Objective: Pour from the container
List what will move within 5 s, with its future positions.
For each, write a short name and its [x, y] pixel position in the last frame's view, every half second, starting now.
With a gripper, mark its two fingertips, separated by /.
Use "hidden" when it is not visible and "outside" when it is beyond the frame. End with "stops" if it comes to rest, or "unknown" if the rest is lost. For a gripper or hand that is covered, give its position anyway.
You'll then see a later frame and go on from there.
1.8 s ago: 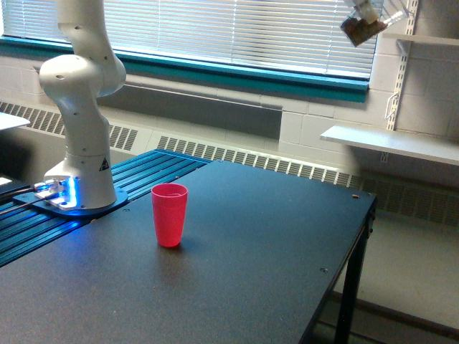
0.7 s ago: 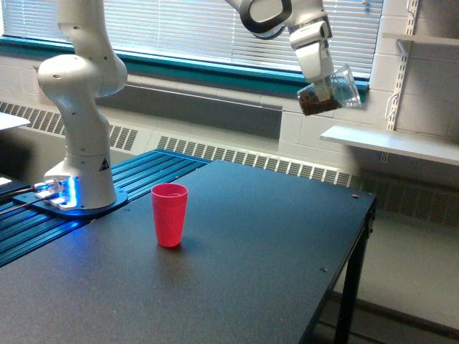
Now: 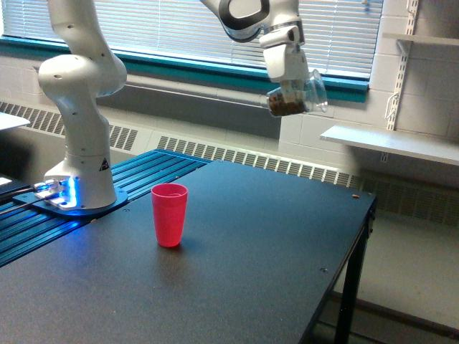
clear plastic almond container: [298, 96] [281, 96] [263, 98] [249, 101] [237, 106] [226, 110] [216, 113] [206, 116] [201, 119] [198, 116] [196, 113]
gripper: [296, 102]/[297, 102] [277, 102]/[278, 102] [261, 105]/[262, 105] [246, 106]/[248, 106] [233, 111]/[236, 111] [222, 115]/[225, 115] [212, 116]/[215, 116] [206, 119]/[210, 119] [205, 122]/[208, 122] [202, 118]/[205, 119] [201, 116]/[204, 117]

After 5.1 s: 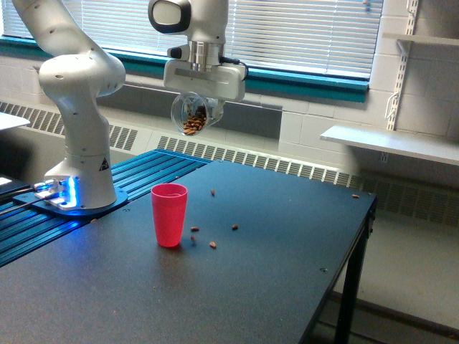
clear plastic almond container: [196, 113] [193, 115] [190, 119] [188, 120] [186, 120] [186, 121] [183, 120] [177, 117] [176, 123] [176, 127] [177, 130]
gripper: [201, 116]/[204, 117] [199, 118]/[201, 119] [196, 123]/[198, 123] [192, 124]/[195, 125] [192, 124]/[194, 125] [191, 125]/[193, 126] [188, 124]/[191, 125] [182, 121]/[185, 122] [182, 126]/[184, 127] [181, 131]/[184, 132] [183, 132]/[185, 133]

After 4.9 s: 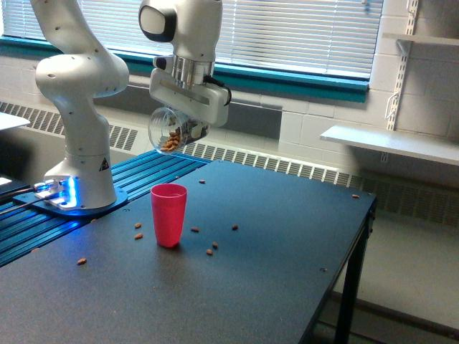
clear plastic almond container: [177, 129] [179, 134] [179, 136] [180, 138] [180, 140] stops
gripper: [182, 132]/[184, 133] [185, 136]/[187, 137] [185, 139]/[188, 141] [185, 141]/[188, 143] [187, 143]/[189, 145] stops

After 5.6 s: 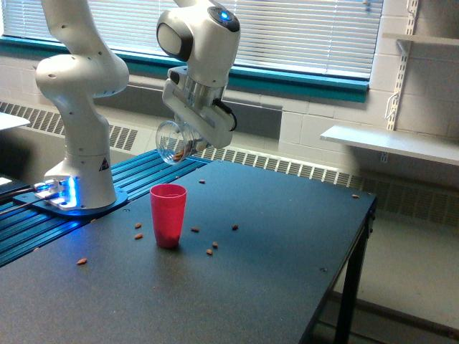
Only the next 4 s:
clear plastic almond container: [180, 140] [177, 139] [176, 137] [173, 137] [171, 138] [174, 138] [189, 145] [195, 150] [207, 160]
gripper: [189, 142]/[191, 143] [186, 140]/[189, 142] [185, 138]/[187, 140] [184, 138]/[187, 140] [180, 139]/[182, 141] [183, 140]/[185, 142] [194, 144]/[196, 146] [203, 149]/[205, 150] [210, 157]/[213, 158]

